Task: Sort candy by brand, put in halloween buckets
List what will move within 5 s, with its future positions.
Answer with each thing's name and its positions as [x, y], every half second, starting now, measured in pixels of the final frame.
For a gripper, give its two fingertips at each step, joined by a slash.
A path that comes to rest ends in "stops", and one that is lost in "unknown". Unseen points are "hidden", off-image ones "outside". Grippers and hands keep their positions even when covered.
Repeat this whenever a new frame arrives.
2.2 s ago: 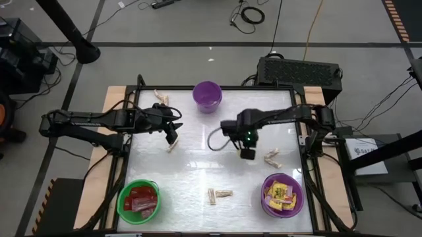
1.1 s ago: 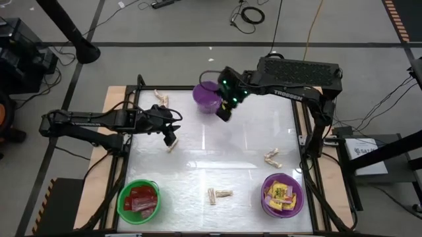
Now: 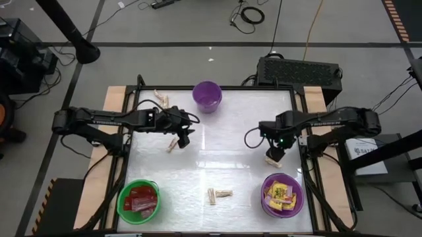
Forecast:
beige wrapped candy: [273, 163] [273, 163] [273, 163] [273, 163] hidden hidden hidden [247, 163] stops
robot's left gripper: [193, 124]/[195, 130] [192, 124]/[195, 131] [194, 129]/[196, 135] [194, 133]/[197, 139] [196, 136]/[198, 141] [196, 137]/[198, 143] [196, 139]/[198, 144] [194, 134]/[197, 140] [188, 119]/[191, 125] [181, 122]/[184, 127] [166, 116]/[169, 122]
robot's right gripper: [279, 156]/[285, 149] [273, 160]/[278, 154] [270, 157]/[276, 150] [266, 153]/[267, 143] [273, 158]/[273, 149] [269, 162]/[269, 153] [258, 157]/[258, 156] [220, 126]/[220, 126] [203, 95]/[204, 94] [202, 93]/[206, 89] [190, 111]/[193, 105]

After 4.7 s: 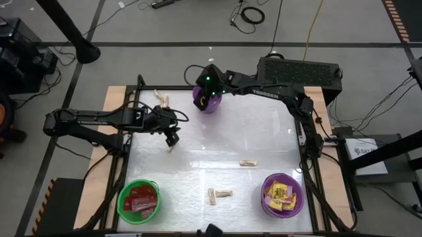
beige wrapped candy: [172, 145] [172, 145] [172, 145] [172, 145] [172, 145] hidden [185, 112] hidden hidden hidden hidden
robot's left gripper: [177, 122]/[181, 128] [156, 106]/[161, 112] [147, 106]/[152, 111] [148, 106]/[152, 111] [149, 107]/[153, 112] [151, 107]/[155, 112] [154, 106]/[158, 111] [157, 106]/[160, 112] [157, 106]/[161, 111] [155, 105]/[160, 109] [156, 102]/[162, 105]
robot's right gripper: [196, 96]/[200, 91] [181, 120]/[184, 114] [167, 139]/[168, 133] [168, 149]/[168, 143] [171, 147]/[171, 141] [174, 150]/[174, 148] [175, 131]/[175, 130] [204, 95]/[204, 94] [208, 90]/[209, 88] [207, 91]/[210, 87] [199, 93]/[200, 89]

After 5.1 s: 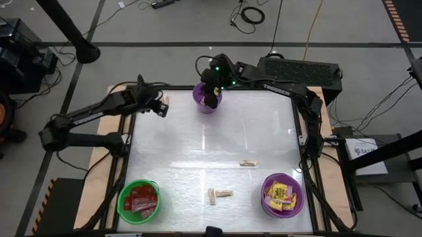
beige wrapped candy: hidden hidden hidden hidden hidden hidden [189, 98] [190, 102] [191, 106] [191, 109] hidden
robot's left gripper: [155, 100]/[161, 103] [151, 106]/[157, 108] [158, 107]/[164, 109] [158, 109]/[163, 110] [159, 112]/[163, 113] [162, 110]/[165, 111] [183, 105]/[185, 106] [190, 107]/[191, 109] [190, 112]/[190, 114] stops
robot's right gripper: [199, 93]/[200, 90] [198, 95]/[199, 92] [198, 98]/[199, 95] [200, 101]/[202, 98] [200, 102]/[202, 98] [200, 102]/[202, 99] [199, 109]/[200, 105] [191, 116]/[190, 111] [193, 109]/[191, 105] stops

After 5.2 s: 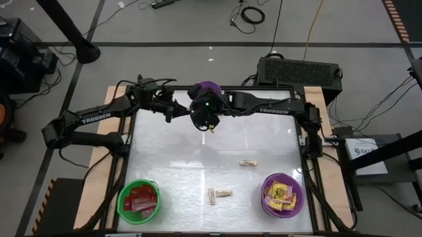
beige wrapped candy: hidden [198, 100] [208, 94] hidden [210, 101] stops
robot's left gripper: [190, 111]/[190, 112] [176, 96]/[181, 100] [162, 101]/[170, 104] [157, 98]/[165, 102] [163, 105]/[172, 108] [177, 107]/[185, 112] [183, 113]/[188, 121] [185, 116]/[189, 124] [185, 119]/[189, 127] stops
robot's right gripper: [191, 108]/[191, 107] [204, 96]/[204, 95] [206, 90]/[207, 86] [205, 90]/[207, 85] [222, 120]/[223, 115] [242, 169]/[240, 163] [230, 195]/[228, 189] [224, 199]/[222, 192] [222, 196]/[221, 190] [221, 196]/[221, 190] [219, 193]/[219, 191]

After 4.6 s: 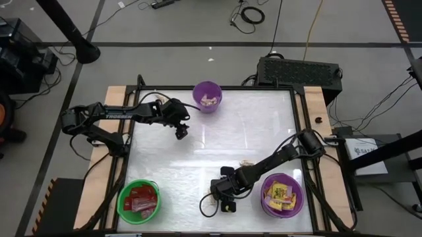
robot's left gripper: [185, 119]/[189, 127] [185, 119]/[188, 128] [182, 120]/[185, 129] [182, 121]/[185, 130] [177, 119]/[182, 126] [176, 117]/[184, 122] [169, 115]/[178, 119] [169, 112]/[176, 119] [175, 113]/[181, 120] [180, 113]/[185, 121] [180, 113]/[185, 121]
robot's right gripper: [221, 196]/[221, 190] [217, 190]/[217, 190] [209, 162]/[209, 162] [201, 95]/[201, 95] [205, 85]/[205, 85] [208, 84]/[210, 80] [218, 88]/[219, 83] [237, 129]/[238, 124] [242, 161]/[243, 156] [246, 165]/[247, 160] [245, 163]/[246, 158]

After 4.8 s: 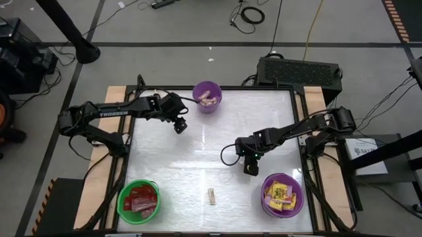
beige wrapped candy: hidden hidden hidden hidden [204, 88] [204, 86] [205, 89] [208, 96] [210, 100] stops
robot's left gripper: [180, 113]/[185, 121] [180, 113]/[185, 121] [180, 113]/[185, 121] [178, 117]/[183, 124] [170, 108]/[176, 115] [161, 99]/[169, 106] [158, 98]/[166, 104] [164, 96]/[171, 103] [172, 97]/[177, 105] [171, 102]/[177, 109] [170, 105]/[176, 112]
robot's right gripper: [246, 165]/[246, 160] [247, 164]/[248, 159] [246, 163]/[246, 162] [234, 151]/[234, 151] [207, 96]/[207, 96] [205, 85]/[205, 84] [204, 86]/[206, 85] [198, 98]/[199, 97] [193, 140]/[193, 138] [205, 177]/[205, 174] [223, 190]/[222, 188]

